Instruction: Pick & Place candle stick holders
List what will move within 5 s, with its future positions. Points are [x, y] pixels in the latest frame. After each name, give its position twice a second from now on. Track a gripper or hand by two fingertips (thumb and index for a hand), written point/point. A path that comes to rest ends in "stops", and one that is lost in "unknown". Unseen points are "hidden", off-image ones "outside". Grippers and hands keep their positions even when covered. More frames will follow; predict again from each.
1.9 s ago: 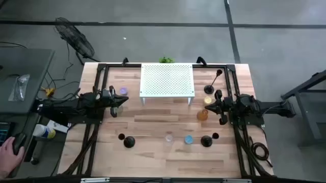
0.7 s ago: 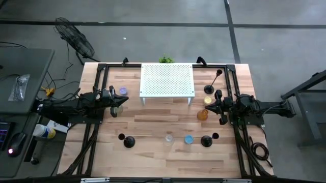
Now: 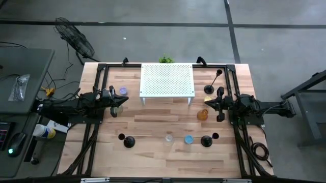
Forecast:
robot's right gripper: [204, 102]/[204, 102] [205, 101]/[205, 101] [204, 100]/[204, 100] [206, 92]/[206, 92] [208, 90]/[208, 90] [209, 90]/[209, 90] [210, 87]/[214, 86] [211, 79]/[216, 77] [211, 78]/[216, 77] [214, 77]/[216, 76] [213, 76]/[214, 76]

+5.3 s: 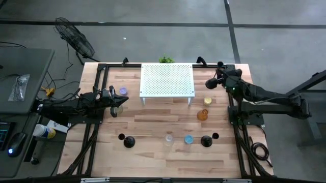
tall black candlestick holder: [214, 76] [200, 66] [187, 56] [184, 57] [184, 58] [180, 58] [169, 58] stops
robot's right gripper: [215, 69]/[215, 69] [206, 54]/[207, 54] [188, 49]/[188, 49] [185, 50]/[186, 50] [185, 50]/[185, 50] [181, 51]/[181, 51] [169, 51]/[169, 51] [167, 50]/[167, 50] [167, 51]/[167, 51] [168, 51]/[170, 50] [167, 52]/[171, 48]

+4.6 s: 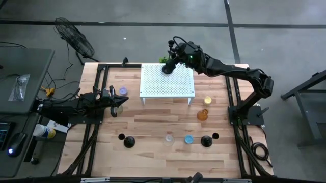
robot's right gripper: [168, 51]/[170, 49] [167, 52]/[171, 48] [170, 57]/[176, 52] [186, 78]/[191, 73] [216, 109]/[219, 103] [228, 132]/[229, 125] [220, 144]/[221, 137] [211, 141]/[211, 134] [210, 141]/[210, 135] [210, 139]/[210, 136] [210, 139]/[210, 139]

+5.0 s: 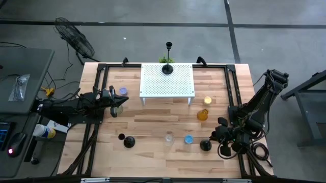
medium black candlestick holder: [209, 141] [207, 142] [204, 140] [193, 114] [183, 81] [182, 61] [184, 58] [186, 59] [185, 61] stops
hand on the right: outside outside outside outside outside outside [210, 182]/[216, 181] [206, 182]/[212, 180] [203, 182]/[208, 180] [201, 182]/[206, 181] [199, 182]/[204, 181]
robot's right gripper: [210, 139]/[210, 139] [209, 141]/[209, 141] [206, 138]/[206, 137] [195, 110]/[195, 110] [185, 76]/[185, 76] [183, 54]/[184, 54] [183, 52]/[183, 51] [186, 54]/[186, 54] [184, 56]/[184, 56] stops

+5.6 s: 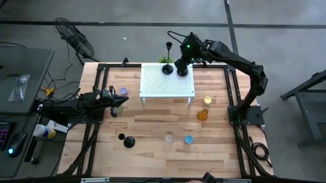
robot's right gripper: [182, 59]/[182, 59] [181, 58]/[181, 58] [181, 59]/[181, 59] [181, 59]/[181, 59] [180, 59]/[181, 58] [180, 60]/[182, 58] [182, 60]/[186, 57] [186, 77]/[189, 72] [191, 94]/[193, 90] [199, 104]/[200, 100] [204, 106]/[203, 101]

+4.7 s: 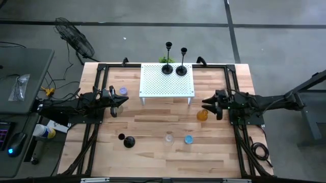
robot's left gripper: [129, 98]/[129, 98] [129, 98]/[129, 98] [129, 98]/[129, 98] [129, 98]/[129, 98] [129, 98]/[129, 98] [129, 98]/[129, 98] [129, 102]/[129, 102] [127, 105]/[126, 106] [124, 117]/[120, 123] [124, 122]/[120, 129] [123, 131]/[118, 138]
robot's right gripper: [202, 106]/[202, 102] [204, 106]/[204, 100] [206, 113]/[204, 107] [205, 116]/[203, 110] stops

